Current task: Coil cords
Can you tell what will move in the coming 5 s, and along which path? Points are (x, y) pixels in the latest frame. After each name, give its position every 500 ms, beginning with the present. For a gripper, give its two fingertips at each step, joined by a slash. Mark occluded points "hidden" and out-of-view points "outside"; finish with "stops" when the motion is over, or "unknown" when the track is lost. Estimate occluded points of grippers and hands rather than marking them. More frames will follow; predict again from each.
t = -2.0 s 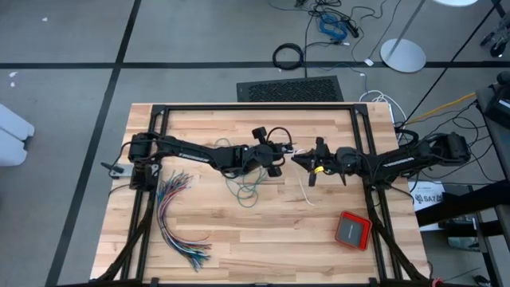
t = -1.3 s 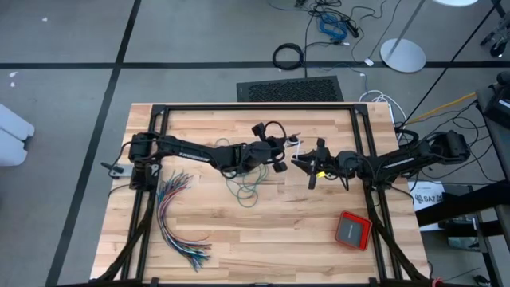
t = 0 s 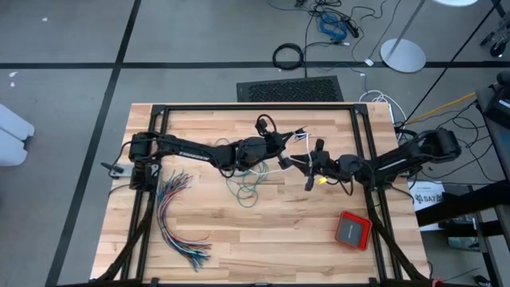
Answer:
black cord spool: (300, 136) (301, 137) (299, 140) (297, 144) (298, 142) (299, 141) (302, 138) (302, 131) (307, 128) (308, 145) (299, 167)
white cord: (292, 155) (293, 156) (292, 157) (295, 161) (304, 170) (308, 174) (296, 163) (299, 158) (298, 155) (296, 163) (296, 177)
robot's left gripper: (292, 133)/(292, 133) (293, 135)/(293, 135) (292, 137)/(292, 137) (290, 143)/(290, 143) (290, 141)/(290, 141) (292, 137)/(292, 137) (292, 136)/(292, 136) (292, 127)/(292, 127) (297, 121)/(297, 121) (305, 146)/(305, 146) (292, 161)/(292, 161)
robot's right gripper: (289, 159)/(290, 157) (289, 161)/(290, 159) (290, 165)/(290, 162) (283, 173)/(284, 169) (284, 171)/(284, 167) (277, 182)/(277, 176) (274, 194)/(275, 184) (284, 195)/(287, 184) (280, 200)/(284, 191) (287, 189)/(291, 180) (305, 182)/(306, 179)

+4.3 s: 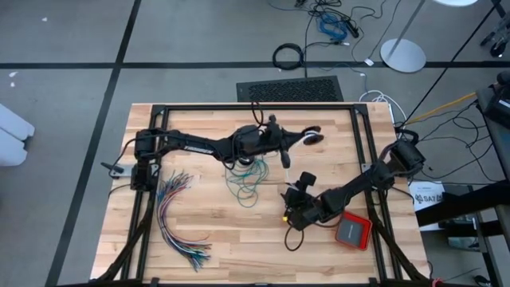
black cord spool: (312, 136) (303, 159) (290, 182) (274, 194) (271, 188) (278, 176) (285, 165) (296, 156) (307, 155) (308, 157) (310, 158)
white cord: (296, 157) (296, 171) (296, 185) (290, 191) (288, 186) (292, 178) (294, 173) (296, 169) (302, 168) (306, 170) (311, 171)
robot's left gripper: (304, 135)/(304, 135) (300, 153)/(300, 153) (284, 178)/(284, 178) (266, 189)/(266, 189) (260, 181)/(260, 181) (272, 164)/(272, 164) (275, 162)/(275, 162) (290, 148)/(290, 148) (298, 150)/(298, 150) (302, 152)/(302, 152) (301, 154)/(301, 154)
robot's right gripper: (281, 193)/(286, 184) (300, 184)/(304, 178) (309, 177)/(309, 177) (313, 176)/(313, 176) (311, 176)/(311, 176) (298, 178)/(298, 178) (297, 172)/(297, 172) (289, 176)/(289, 176) (291, 174)/(291, 174) (296, 170)/(296, 170) (300, 181)/(301, 179)

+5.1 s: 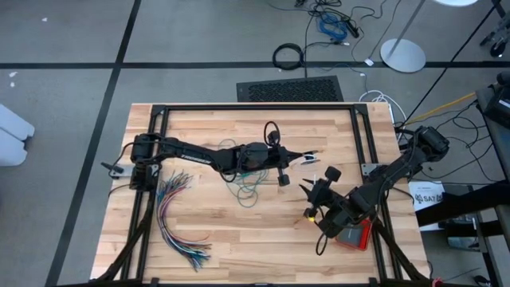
black cord spool: (310, 159) (310, 159) (311, 159) (311, 159) (311, 159) (307, 162) (305, 165) (301, 164) (298, 157) (297, 152) (298, 151)
white cord: (312, 171) (306, 170) (303, 170) (303, 170) (304, 171) (308, 173) (309, 175) (307, 174) (304, 167) (304, 163) (304, 163)
robot's left gripper: (301, 154)/(301, 154) (301, 155)/(301, 155) (301, 155)/(301, 155) (302, 155)/(302, 155) (302, 155)/(302, 155) (302, 158)/(302, 158) (300, 158)/(300, 158) (293, 159)/(293, 159) (289, 150)/(289, 150) (290, 148)/(290, 148) (292, 146)/(292, 146)
robot's right gripper: (300, 183)/(303, 179) (307, 195)/(311, 186) (305, 193)/(308, 186) (301, 192)/(304, 186) (302, 187)/(302, 186) (307, 171)/(307, 171) (317, 163)/(317, 163) (313, 162)/(313, 162) (307, 160)/(307, 160) stops

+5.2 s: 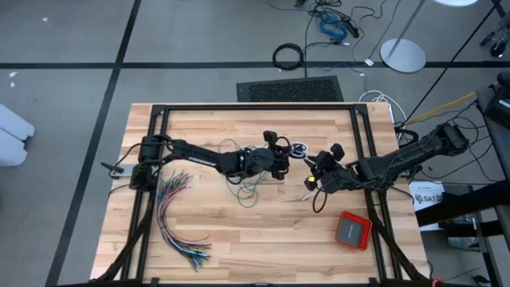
black cord spool: (298, 151) (296, 152) (296, 152) (296, 152) (296, 152) (298, 156) (301, 165) (304, 173) (303, 175) (294, 166) (290, 157)
white cord: (304, 163) (305, 163) (305, 163) (305, 163) (306, 163) (307, 165) (311, 168) (314, 172) (314, 172) (308, 167) (303, 162)
robot's left gripper: (291, 146)/(291, 146) (290, 149)/(290, 149) (290, 149)/(290, 149) (289, 148)/(289, 148) (289, 148)/(289, 148) (291, 150)/(291, 150) (294, 156)/(294, 156) (299, 165)/(299, 165) (295, 171)/(295, 171) (286, 167)/(286, 167) (283, 149)/(283, 149)
robot's right gripper: (304, 160)/(306, 158) (308, 166)/(310, 164) (312, 168)/(314, 166) (312, 178)/(314, 176) (312, 183)/(312, 182) (317, 182)/(317, 182) (322, 182)/(322, 182) (333, 172)/(333, 172) (335, 168)/(335, 168) (333, 168)/(333, 168) (319, 173)/(319, 173)

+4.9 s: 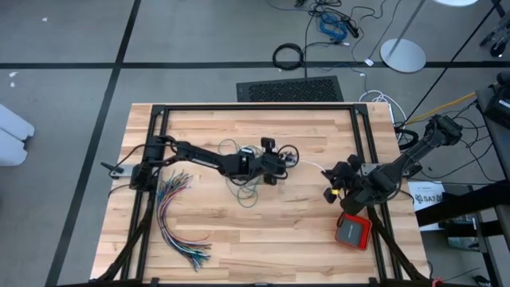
black cord spool: (288, 159) (298, 149) (310, 151) (317, 153) (313, 157) (307, 161) (300, 163) (297, 161) (300, 161) (310, 163) (319, 165)
white cord: (304, 163) (303, 157) (310, 156) (316, 156) (313, 159) (308, 163) (303, 164) (301, 162) (303, 162) (308, 166) (313, 169)
robot's left gripper: (283, 153)/(283, 153) (292, 143)/(292, 143) (303, 148)/(303, 148) (310, 149)/(310, 149) (313, 151)/(313, 151) (301, 156)/(301, 156) (291, 158)/(291, 158) (291, 152)/(291, 152) (294, 145)/(294, 145) (295, 144)/(295, 144) (291, 148)/(291, 148)
robot's right gripper: (323, 172)/(323, 172) (305, 173)/(305, 173) (303, 167)/(303, 167) (305, 165)/(305, 165) (306, 162)/(306, 162) (311, 161)/(311, 161) (308, 159)/(308, 159) (304, 161)/(305, 160) (300, 161)/(301, 160) (300, 159)/(301, 157) (304, 160)/(305, 159)

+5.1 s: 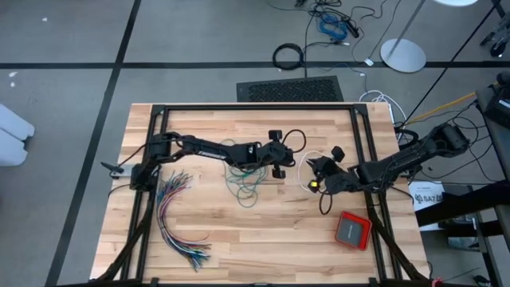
black cord spool: (321, 166) (321, 166) (321, 166) (321, 166) (321, 166) (321, 166) (320, 165) (314, 163) (313, 162) (313, 164) (313, 157)
robot's left gripper: (291, 150)/(291, 150) (299, 164)/(299, 167) (310, 164)/(307, 171) (312, 161)/(309, 167) (316, 165)/(312, 170) (315, 166)/(311, 170) (315, 156)/(311, 161) (310, 156)/(306, 161) (308, 157)/(307, 158) (309, 159)/(309, 159) (305, 152)/(305, 152)
robot's right gripper: (307, 161)/(308, 160) (315, 176)/(316, 174) (318, 184)/(321, 179) (319, 185)/(322, 180) (320, 192)/(322, 186) (320, 185)/(323, 180) (331, 169)/(334, 167) (321, 165)/(324, 163) (319, 166)/(322, 163) (319, 169)/(322, 166) (313, 189)/(314, 186)

